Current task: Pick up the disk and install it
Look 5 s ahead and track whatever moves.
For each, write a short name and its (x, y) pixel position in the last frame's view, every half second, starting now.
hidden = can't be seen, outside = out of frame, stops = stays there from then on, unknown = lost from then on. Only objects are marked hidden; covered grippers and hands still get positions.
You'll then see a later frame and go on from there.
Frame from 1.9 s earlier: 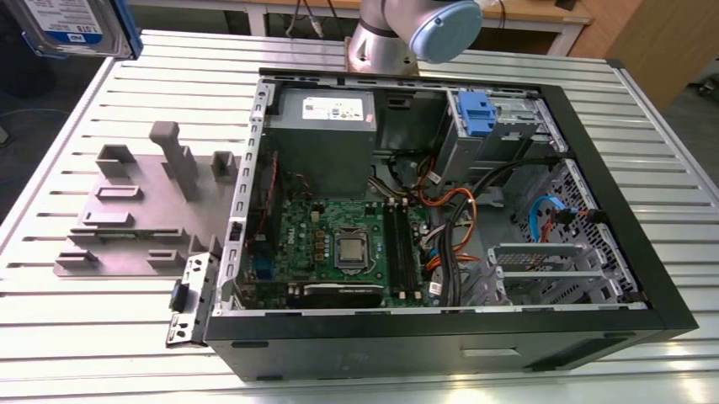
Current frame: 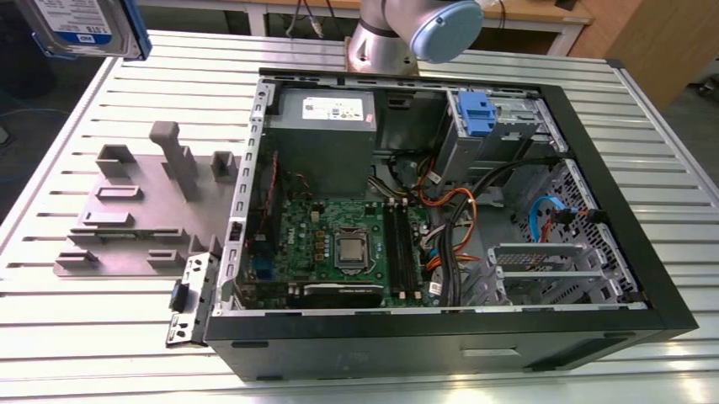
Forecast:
hard disk in blue caddy: (86, 25) (89, 25) (91, 25) (93, 25) (94, 24) (95, 24) (96, 24) (96, 24) (100, 25) (107, 26) (113, 26)

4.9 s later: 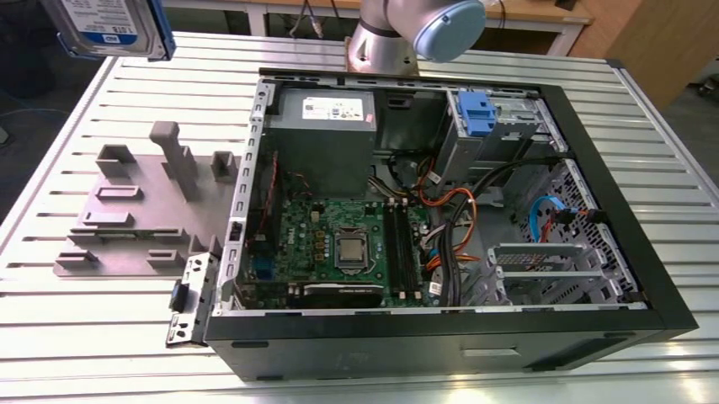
hard disk in blue caddy: (112, 26) (117, 26) (120, 26) (122, 26) (123, 26) (126, 26) (129, 26) (132, 27) (136, 27) (139, 27) (142, 27)

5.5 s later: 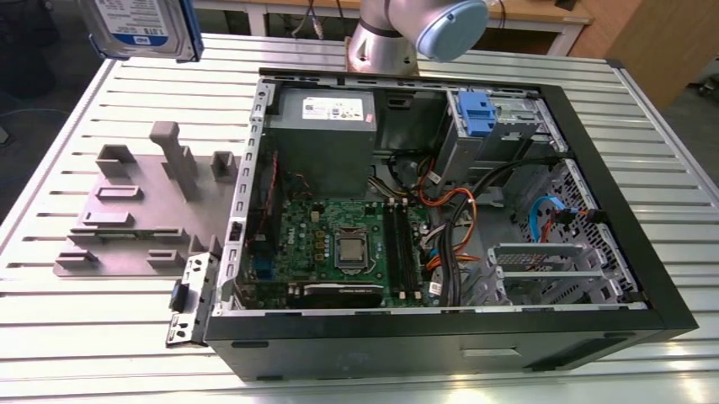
hard disk in blue caddy: (142, 27) (146, 27) (152, 27) (157, 27) (163, 27) (169, 27) (174, 28) (181, 28) (187, 28) (191, 28) (196, 28)

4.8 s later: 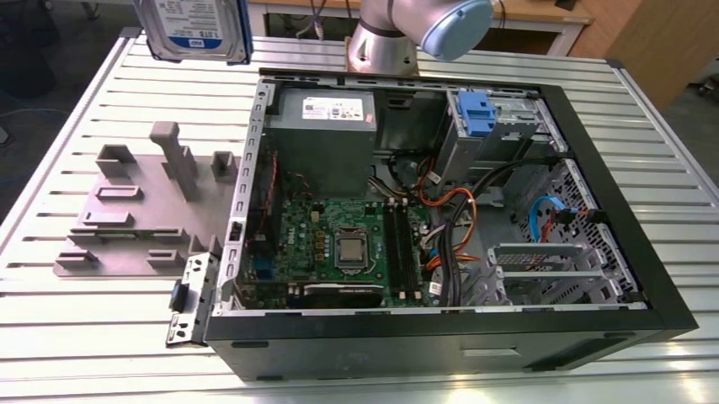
hard disk in blue caddy: (194, 28) (199, 28) (204, 28) (208, 28) (212, 28) (217, 28) (224, 29) (231, 29) (237, 29) (242, 29) (247, 29)

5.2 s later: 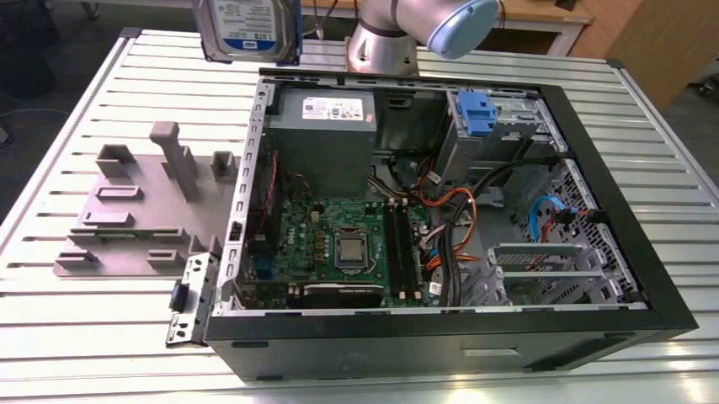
hard disk in blue caddy: (248, 29) (252, 29) (256, 29) (261, 30) (264, 31) (268, 32) (272, 33) (276, 34) (280, 35) (284, 35) (288, 37)

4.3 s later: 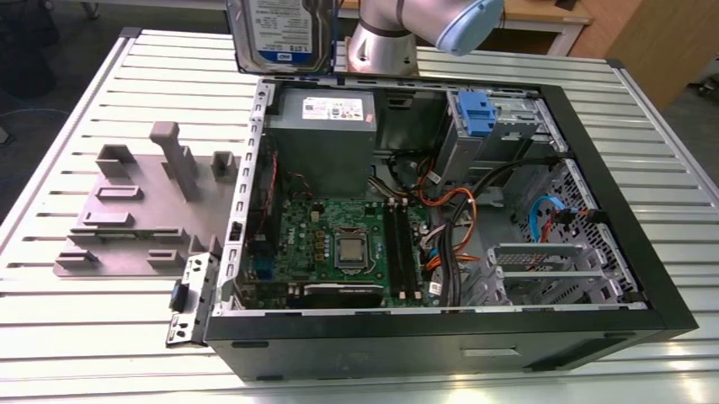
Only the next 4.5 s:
hard disk in blue caddy: (283, 35) (287, 36) (290, 38) (294, 39) (298, 39) (305, 40) (312, 41) (320, 42) (328, 42) (335, 42)

